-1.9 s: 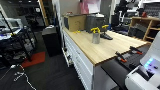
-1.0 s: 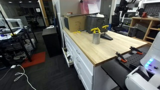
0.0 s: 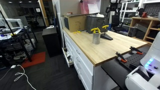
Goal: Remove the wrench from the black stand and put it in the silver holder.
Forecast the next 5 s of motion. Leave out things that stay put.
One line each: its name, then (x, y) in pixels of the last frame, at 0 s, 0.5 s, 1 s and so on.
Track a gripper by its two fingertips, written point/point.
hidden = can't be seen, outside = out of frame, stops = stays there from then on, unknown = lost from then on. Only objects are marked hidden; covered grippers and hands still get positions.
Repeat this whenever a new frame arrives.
yellow T-handle wrench: (105, 30) (105, 30) (105, 30) (105, 30) (105, 30) (105, 30) (105, 30) (105, 30) (105, 30) (105, 26) (104, 22)
gripper: (115, 17)/(107, 17) (110, 18)/(102, 18) (109, 20)/(102, 20) (110, 22)/(104, 22) (109, 24)/(104, 23) (109, 25)/(104, 25) (109, 26)/(104, 26) (106, 28)/(105, 28) (106, 27)/(105, 27) (106, 24)/(104, 24) (106, 19)/(105, 19)

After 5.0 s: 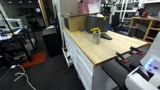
yellow T-handle wrench: (104, 22) (103, 21) (101, 22) (99, 22) (98, 23) (99, 22) (99, 22) (100, 23) (99, 22) (98, 21) (100, 18)
gripper: (106, 19)/(105, 19) (104, 18)/(103, 17) (101, 17)/(100, 17) (101, 20)/(99, 20) (100, 21)/(99, 21) (100, 20)/(99, 20) (101, 19)/(99, 19) (101, 20)/(99, 20) (100, 20)/(98, 20) (99, 18)/(98, 17) (101, 15)/(99, 15)

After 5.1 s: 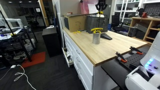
yellow T-handle wrench: (100, 17) (100, 17) (99, 18) (97, 20) (96, 22) (96, 24) (97, 25) (98, 27) (97, 29) (97, 30) (96, 31)
gripper: (101, 14)/(99, 14) (101, 13)/(99, 13) (100, 15)/(99, 15) (98, 18)/(96, 18) (97, 19)/(95, 19) (98, 18)/(97, 18) (99, 20)/(98, 20) (99, 24)/(97, 24) (98, 25)/(97, 26) (97, 28)/(96, 28) (96, 28)/(96, 29)

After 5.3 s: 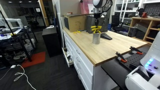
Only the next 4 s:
gripper: (97, 28)/(97, 29) (97, 26)/(97, 27) (97, 27)/(97, 27) (98, 24)/(97, 26) (104, 17)/(101, 18) (109, 16)/(104, 17) (114, 15)/(107, 16) (115, 10)/(107, 11) (114, 5)/(106, 6)

